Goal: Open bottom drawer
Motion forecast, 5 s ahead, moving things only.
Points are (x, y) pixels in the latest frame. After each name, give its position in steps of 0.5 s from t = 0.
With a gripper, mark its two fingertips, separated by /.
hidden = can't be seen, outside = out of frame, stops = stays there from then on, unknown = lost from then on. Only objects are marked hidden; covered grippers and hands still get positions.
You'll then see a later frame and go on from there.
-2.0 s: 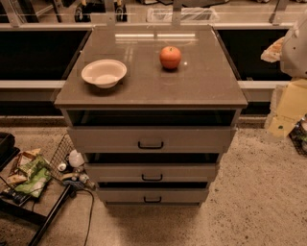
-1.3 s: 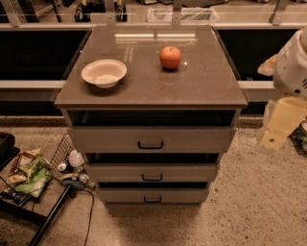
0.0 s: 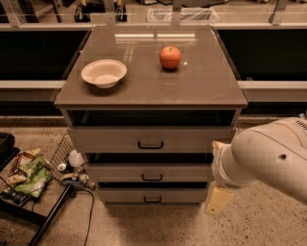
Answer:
robot gripper with yellow fingers: (214, 144)/(210, 212) (207, 150)/(205, 215) (189, 168)/(190, 225) (181, 176)/(183, 230) (179, 181)/(182, 234) (174, 184)/(177, 233) (170, 188)/(171, 233) (168, 188)/(169, 231) (166, 188)/(167, 229) (165, 187)/(166, 226) (164, 185)/(165, 222)

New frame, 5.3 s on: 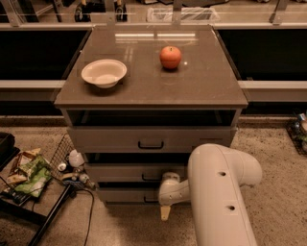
robot gripper with yellow fingers: (164, 184)/(164, 220) (167, 191)/(169, 215) (181, 205)/(183, 220) (191, 215)/(193, 227) (183, 210)/(184, 228) (175, 206)/(174, 229) (169, 188)/(167, 231) (168, 188)/(166, 231) (164, 189)/(164, 229) (163, 190)/(164, 223) (163, 192)/(164, 217)

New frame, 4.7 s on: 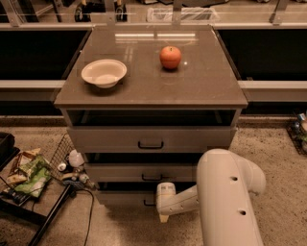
robot gripper with yellow fingers: (163, 191)/(164, 221) (163, 193)/(164, 215) (164, 195)/(164, 209) (164, 197)/(165, 205) (164, 197)/(165, 205) (165, 196)/(166, 209) (165, 195)/(167, 214) (166, 191)/(169, 227) (166, 194)/(169, 221) (167, 198)/(169, 215) (168, 203)/(170, 215)

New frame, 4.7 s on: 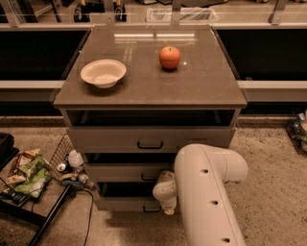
grey drawer with black handle: (152, 197) (152, 201) (152, 204) (152, 204) (152, 205) (152, 205) (152, 206) (152, 209) (152, 212) stops
robot gripper with yellow fingers: (167, 199)/(169, 213) (168, 205)/(170, 216) (169, 211)/(170, 220) (169, 209)/(171, 226) (168, 206)/(171, 232) (169, 205)/(171, 238) (170, 209)/(172, 243) (171, 217)/(174, 244) (173, 225)/(175, 243) (173, 228)/(175, 240) (173, 224)/(174, 244)

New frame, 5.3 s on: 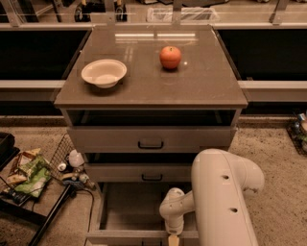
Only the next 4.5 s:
grey drawer with black handle: (152, 215) (152, 215) (152, 215) (152, 219) (152, 222) (152, 225) stops
robot gripper with yellow fingers: (173, 221)/(174, 244) (173, 226)/(175, 244) (173, 231)/(175, 244) (174, 236)/(175, 244) (174, 242)/(176, 244) (174, 244)/(176, 244) (174, 244)/(176, 244) (175, 244)/(177, 244) outside outside

